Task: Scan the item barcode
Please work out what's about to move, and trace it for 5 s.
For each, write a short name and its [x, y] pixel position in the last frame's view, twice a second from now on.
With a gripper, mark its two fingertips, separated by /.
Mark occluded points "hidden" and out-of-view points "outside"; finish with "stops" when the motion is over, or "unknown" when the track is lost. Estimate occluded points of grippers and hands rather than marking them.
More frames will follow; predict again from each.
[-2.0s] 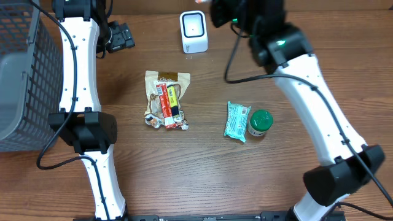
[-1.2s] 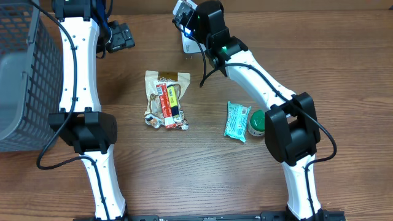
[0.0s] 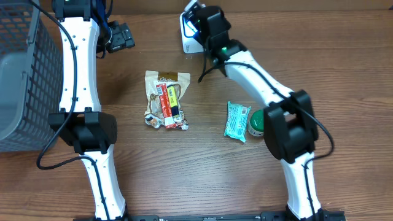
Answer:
small orange box: [192, 7] [255, 23] [271, 50] [288, 76] [300, 95] stops
green-lidded jar: [260, 123] [260, 123] [260, 123] [260, 123] [260, 123] [259, 123] [258, 123] [254, 107] [257, 79] hidden [261, 79]
robot's right gripper: [210, 20]/[210, 20] [275, 55]/[275, 55] [291, 74]/[322, 75] [264, 78]/[290, 90] [251, 100]/[281, 108] [250, 119]/[279, 127] [249, 120]/[268, 125] [246, 99]/[264, 104] [250, 78]/[267, 77] [257, 76]/[274, 71] [257, 79]/[276, 73]

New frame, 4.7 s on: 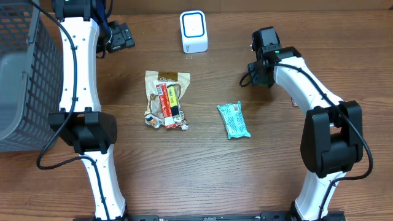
robot's right gripper: [257, 77]/[274, 72] [256, 80]/[275, 74] [250, 85]/[273, 79] [250, 80]/[278, 81] [254, 83]/[272, 86] [252, 83]/[272, 81] [250, 82]/[273, 80] [249, 83]/[271, 82] [250, 84]/[270, 82] [251, 87]/[272, 85] [251, 75]/[275, 72]

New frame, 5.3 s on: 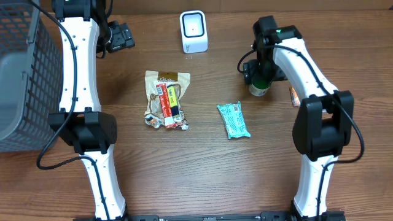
green-lidded jar: [259, 85] [257, 77] [255, 70] [250, 46] [234, 13] [212, 6] [202, 3] [194, 7] [195, 12] [196, 15] [195, 10]
robot's right gripper: [249, 84]/[273, 81] [249, 89]/[271, 86] [248, 88]/[266, 86] [242, 34]/[262, 34] [228, 17]/[247, 17] [205, 7]/[222, 6] [190, 9]/[206, 5] [186, 14]/[202, 11] [189, 20]/[205, 18] [190, 22]/[206, 20] [189, 13]/[205, 10]

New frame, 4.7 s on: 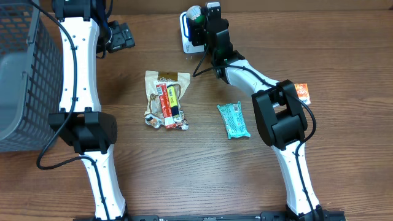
small orange box: [300, 95] [300, 95] hidden [300, 95] [300, 95] [303, 96] [310, 98] [317, 100] [321, 101] stops
green-lidded jar: [196, 15] [199, 8] [236, 19] [289, 75] [286, 83] [287, 88] [294, 89] [301, 89] [305, 90] stops
robot's right gripper: [190, 22]/[206, 19] [190, 15]/[206, 13] [241, 32]/[261, 32] [279, 76]/[296, 80] [274, 80]/[291, 84] [283, 89]/[300, 92] [296, 91]/[315, 94] [293, 89]/[322, 93] [294, 55]/[322, 60] [258, 67]/[278, 73] [253, 98]/[253, 98]

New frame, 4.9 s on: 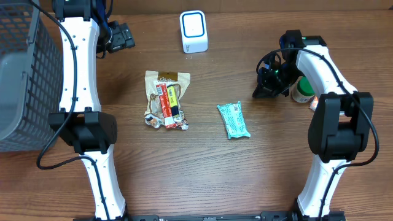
teal packet: [233, 120] [233, 120] [233, 120] [233, 120] [229, 117] [228, 115] [227, 112] [227, 112] [225, 112] [228, 102] [228, 99]
robot's right gripper: [254, 97]/[254, 97] [233, 115]/[233, 115] [222, 140]/[222, 140] [246, 137]/[246, 137] [239, 125]/[239, 125] [233, 116]/[235, 115] [236, 99]/[252, 100] [239, 101]/[252, 102] [235, 110]/[237, 111] [239, 99]/[239, 99] [235, 97]/[241, 98]

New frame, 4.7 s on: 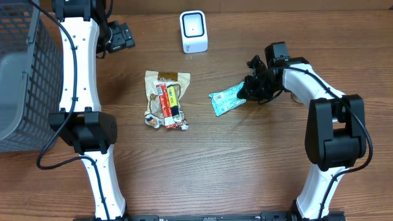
teal packet: [228, 99] [227, 100] [226, 100] [226, 99] [225, 94] [229, 57] [228, 10] [204, 1] hidden [198, 4] hidden
robot's right gripper: [239, 97]/[240, 97] [234, 99]/[245, 101] [236, 101]/[245, 103] [236, 103]/[242, 105] [236, 98]/[237, 98] [247, 58]/[247, 58] [240, 5]/[241, 5] [217, 1]/[217, 1] [219, 4]/[219, 4] [213, 8]/[214, 8] [212, 11]/[212, 11]

